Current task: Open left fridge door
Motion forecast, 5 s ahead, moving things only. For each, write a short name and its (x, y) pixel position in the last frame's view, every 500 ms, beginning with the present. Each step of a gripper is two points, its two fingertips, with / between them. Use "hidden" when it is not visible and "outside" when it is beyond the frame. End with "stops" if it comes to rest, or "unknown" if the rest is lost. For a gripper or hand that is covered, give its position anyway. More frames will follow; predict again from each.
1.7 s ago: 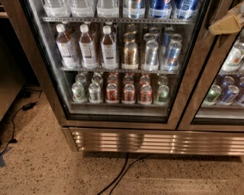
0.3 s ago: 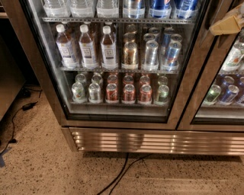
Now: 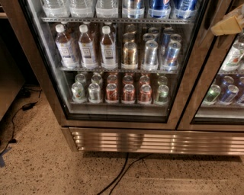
robot gripper: (212, 29)/(213, 32) (216, 30)/(218, 33) (217, 30)/(219, 33) (216, 30)/(219, 33) (209, 36)/(212, 39) (203, 39)/(205, 42) (204, 32)/(206, 35) (204, 27)/(206, 30) (203, 27)/(205, 30) (202, 30)/(204, 33) (201, 32)/(202, 35)

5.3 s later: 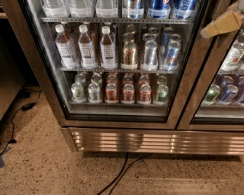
robot gripper: (201, 32)/(203, 35) (205, 26)/(207, 29) (204, 25)/(205, 29) (204, 25)/(206, 29) (204, 25)/(206, 29) (204, 25)/(206, 29) (205, 25)/(207, 29) (205, 25)/(207, 28) (206, 24)/(208, 28) (207, 23)/(209, 27) (208, 22)/(209, 26)

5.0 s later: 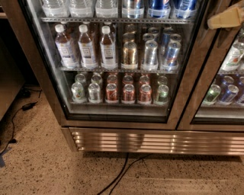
steel-framed glass fridge door: (117, 59) (117, 59) (117, 59) (118, 59) (119, 60) (120, 61) (121, 62) (122, 63) (122, 63) stops
robot gripper: (208, 22)/(209, 26) (208, 22)/(210, 26) (209, 21)/(211, 25) (209, 20)/(211, 24) (212, 19)/(213, 24) (212, 22)/(214, 26) (213, 25)/(215, 29) (214, 27)/(216, 31) (215, 28)/(217, 32) (217, 28)/(218, 33) (217, 29)/(219, 34)

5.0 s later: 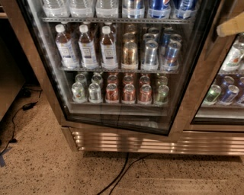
steel-framed glass fridge door: (124, 64) (124, 65) (123, 65) (123, 64) (122, 64) (124, 66) (127, 68) (129, 71) (130, 73) stops
robot gripper: (217, 29)/(219, 34) (232, 23)/(233, 27) outside outside outside outside outside outside outside (220, 26)/(222, 30) (212, 23)/(214, 27)

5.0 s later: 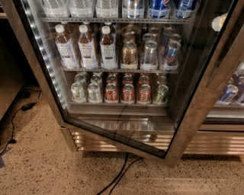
steel-framed glass fridge door: (131, 74) (131, 75) (131, 76) (132, 77) (132, 78) (132, 79) (132, 80) (133, 81) (133, 82) (133, 83) (134, 84)
robot gripper: (212, 23)/(214, 27) (206, 24)/(207, 29) (201, 25)/(202, 29) (196, 26)/(197, 30) (190, 25)/(192, 29) (184, 23)/(186, 27) (176, 19)/(177, 24) (166, 15)/(168, 19) (156, 10)/(158, 15) (155, 17)/(156, 21) (155, 28)/(157, 32)

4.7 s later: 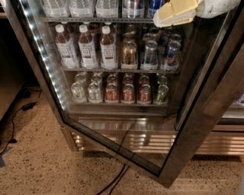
steel-framed glass fridge door: (133, 83) (134, 84) (122, 85) (110, 86) (110, 86) (110, 87) (109, 88) (97, 91) (65, 99) (34, 114) hidden
robot gripper: (154, 19)/(156, 24) (156, 32)/(158, 37) (153, 39)/(155, 43) (149, 41)/(150, 46) (144, 40)/(146, 45) (138, 59)/(139, 63) (132, 76)/(134, 80) (124, 81)/(126, 86) (116, 79)/(117, 83) stops

